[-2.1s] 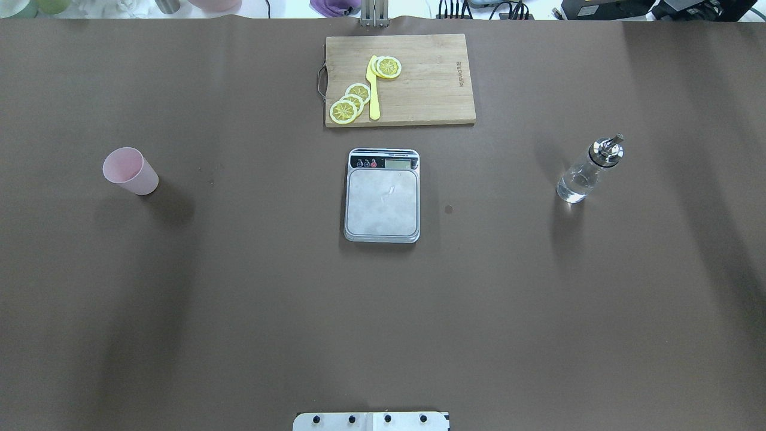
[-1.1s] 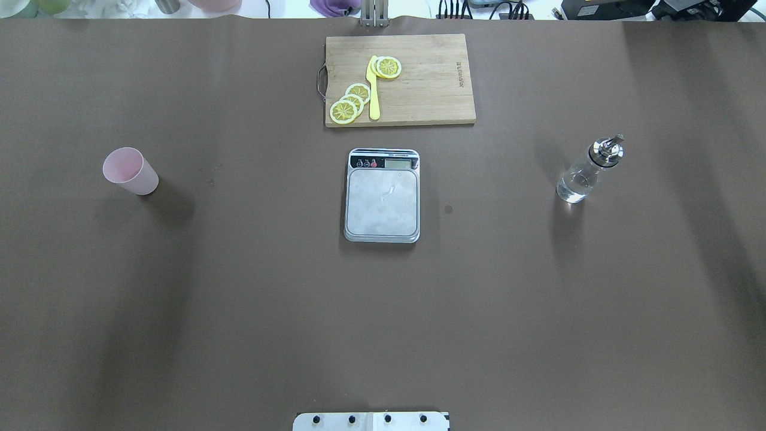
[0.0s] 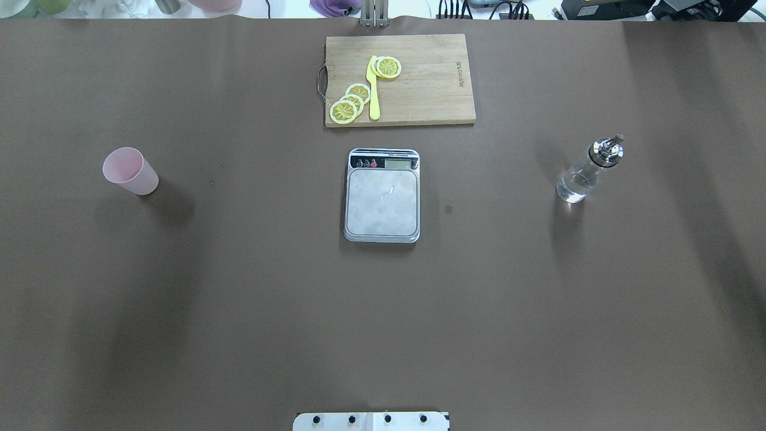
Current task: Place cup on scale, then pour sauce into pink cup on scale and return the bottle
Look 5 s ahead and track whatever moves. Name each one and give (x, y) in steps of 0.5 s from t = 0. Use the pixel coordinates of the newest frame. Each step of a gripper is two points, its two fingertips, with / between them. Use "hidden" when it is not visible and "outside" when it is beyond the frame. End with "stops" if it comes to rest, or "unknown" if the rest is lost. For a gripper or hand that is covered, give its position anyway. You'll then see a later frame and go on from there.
robot's left gripper: outside outside outside outside outside outside/(48, 124) (57, 142)/(105, 136) (72, 160)/(118, 154) (82, 171)/(124, 167) (92, 172)/(120, 170) (112, 171)/(114, 171)

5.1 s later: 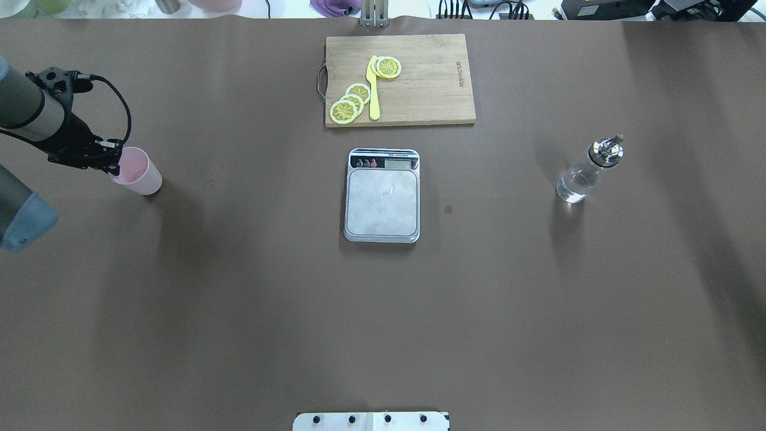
pink plastic cup: (135, 171) (177, 126) (283, 131) (356, 152) (375, 170) (380, 182) stops
robot's left gripper: (115, 170)/(116, 170) (150, 126)/(152, 126) (262, 130)/(263, 130) (336, 156)/(337, 156) (357, 177)/(358, 177) (361, 187)/(362, 186) (363, 192)/(364, 191) (351, 195)/(381, 178) (321, 187)/(365, 161) (282, 176)/(327, 149) (253, 170)/(300, 142)
robot's right gripper: outside outside outside outside outside outside outside outside outside (755, 118)/outside (727, 109)/outside

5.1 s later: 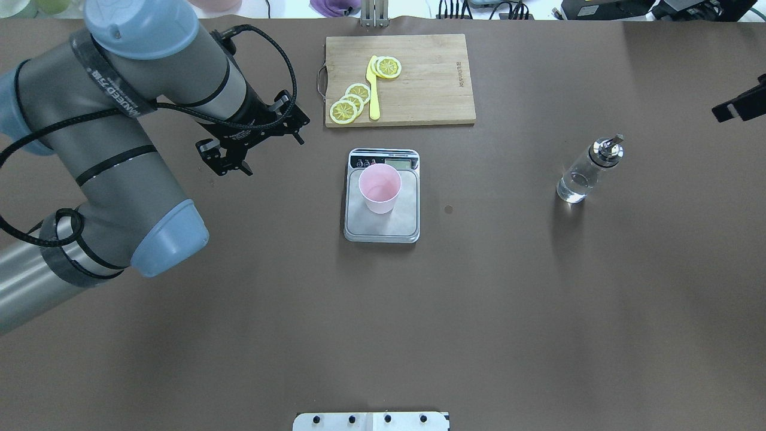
robot's right gripper: (716, 116)/(757, 87) (671, 162)/(716, 134) (667, 184)/(709, 163) (641, 196)/(683, 173) (618, 202)/(657, 179) (593, 202)/(631, 180) (580, 193)/(616, 172) (573, 182)/(609, 164) (565, 183)/(602, 169) (560, 186)/(598, 172) (559, 182)/(596, 169)

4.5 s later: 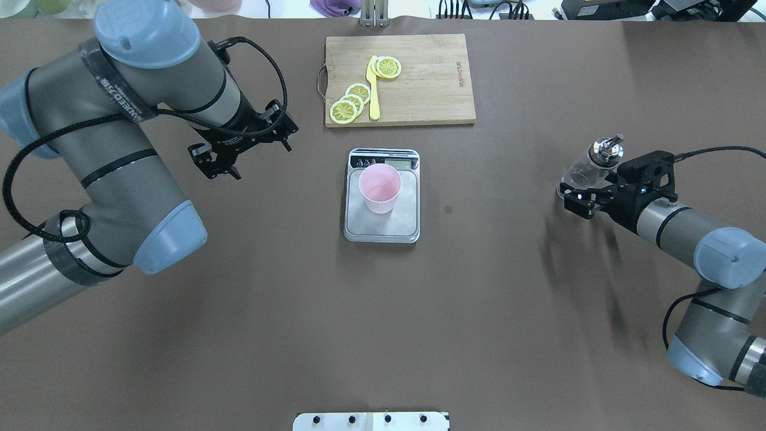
clear glass bottle with metal spout: (588, 171) (588, 171) (588, 171) (583, 167) (578, 159) (561, 142) (546, 125) (534, 113) (517, 114) (502, 117) (490, 122)
robot's left gripper: (239, 172)/(285, 147) (240, 172)/(286, 147) (239, 173)/(285, 147) (239, 172)/(285, 147) (239, 172)/(285, 147) (235, 165)/(281, 140) (203, 133)/(253, 114) (154, 105)/(207, 96) (94, 86)/(150, 85) (56, 77)/(113, 84) (49, 82)/(106, 88)
robot's right gripper: (560, 186)/(597, 172) (559, 182)/(596, 169) (559, 180)/(594, 168) (559, 173)/(586, 165) (551, 163)/(577, 156) (533, 145)/(560, 135) (519, 134)/(547, 121) (515, 122)/(544, 104) (510, 119)/(539, 98) (483, 132)/(510, 109) (475, 139)/(498, 114)

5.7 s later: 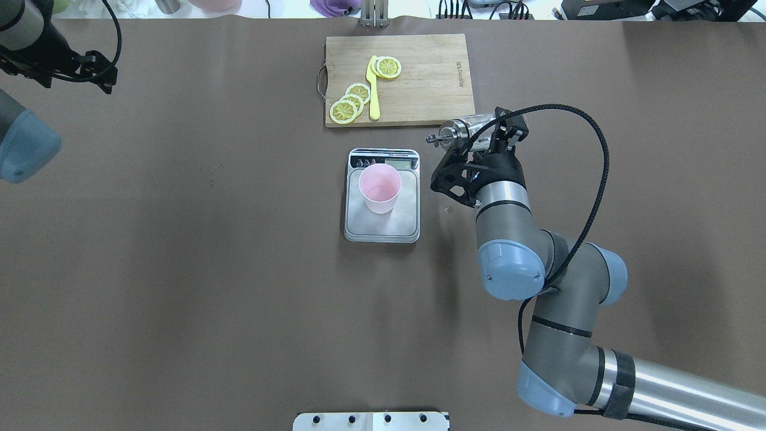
clear glass bottle with metal spout: (474, 129) (470, 136) (465, 141) (458, 141) (454, 139) (451, 137) (450, 136) (449, 136) (449, 136) (448, 141) (440, 137)
robot's right gripper: (479, 138)/(497, 112) (472, 147)/(486, 122) (471, 146)/(483, 122) (465, 145)/(473, 121) (462, 141)/(467, 117) (461, 139)/(463, 115) (463, 136)/(462, 111) (464, 134)/(461, 111) (460, 136)/(461, 112) (455, 142)/(463, 119) (443, 145)/(457, 122)

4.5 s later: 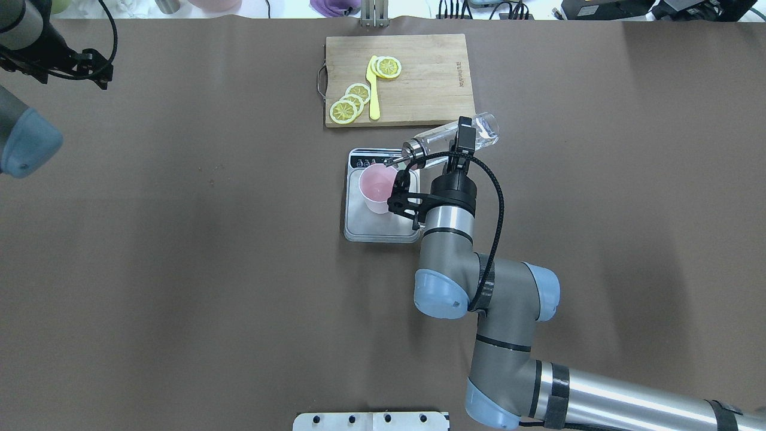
clear glass bottle with metal spout: (448, 141) (439, 137) (450, 126) (470, 116) (499, 109) (525, 105) (554, 103) (586, 106) (605, 109) (616, 114) (622, 117)
robot's left gripper: (46, 78)/(101, 84) (45, 77)/(100, 83) (46, 75)/(102, 81) (47, 73)/(103, 79) (46, 73)/(102, 80) (37, 78)/(93, 85) outside/(52, 102) outside outside stops
robot's right gripper: (454, 143)/(463, 120) (442, 144)/(457, 121) (449, 133)/(468, 110) (467, 121)/(492, 99) (494, 114)/(523, 93) (504, 108)/(536, 93) (535, 109)/(568, 98) (563, 108)/(596, 103) (579, 115)/(611, 112) (591, 119)/(622, 117) (598, 123)/(629, 123)

